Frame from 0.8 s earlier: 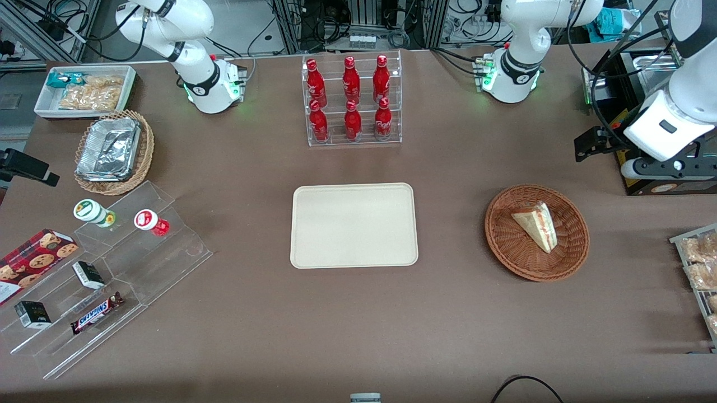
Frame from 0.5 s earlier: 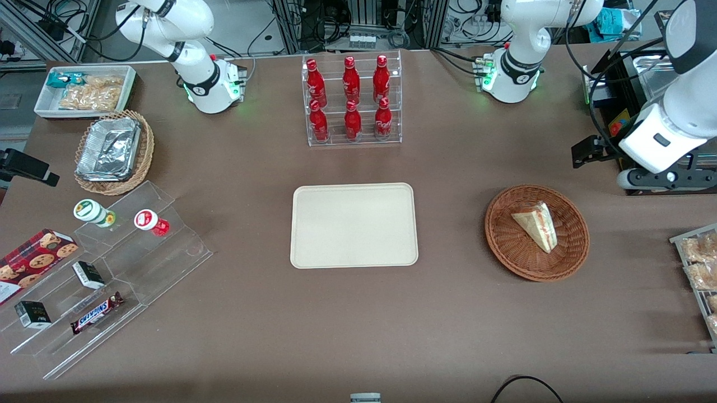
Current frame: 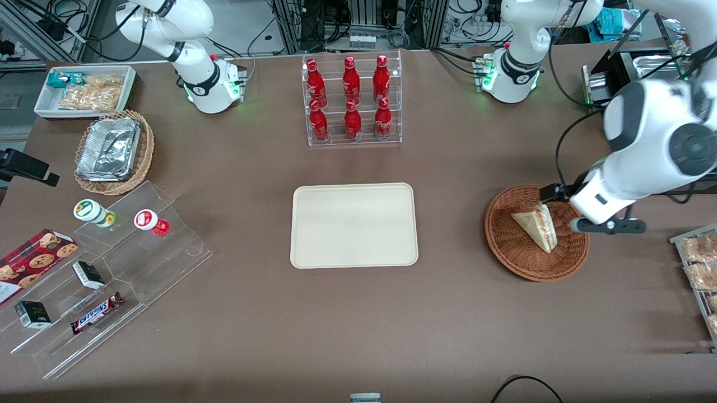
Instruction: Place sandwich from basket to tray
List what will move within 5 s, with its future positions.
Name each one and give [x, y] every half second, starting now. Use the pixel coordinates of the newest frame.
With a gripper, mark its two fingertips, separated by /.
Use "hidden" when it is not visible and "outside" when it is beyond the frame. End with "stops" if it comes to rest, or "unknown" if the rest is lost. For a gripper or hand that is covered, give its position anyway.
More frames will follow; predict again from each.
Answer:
triangular sandwich: [537, 225] [537, 225] [537, 226] [537, 230] [503, 231] [417, 233] [380, 230] [353, 227] stops
gripper: [545, 201]/[583, 201] [536, 216]/[566, 209] [534, 227]/[553, 207] [533, 227]/[539, 218] [509, 220]/[517, 217] [422, 223]/[428, 221] [373, 223]/[379, 221] [355, 220]/[359, 219] [344, 219]/[361, 215] [364, 221]/[395, 210] [434, 226]/[468, 216]

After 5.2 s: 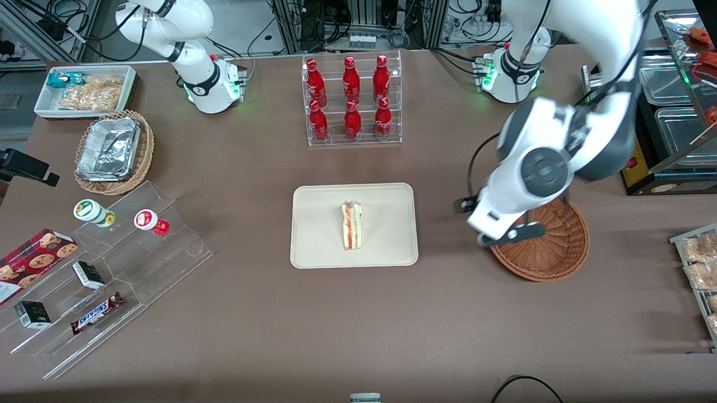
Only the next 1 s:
gripper: [467, 208]/[503, 200] [527, 167]/[567, 165] [600, 151]/[646, 150]

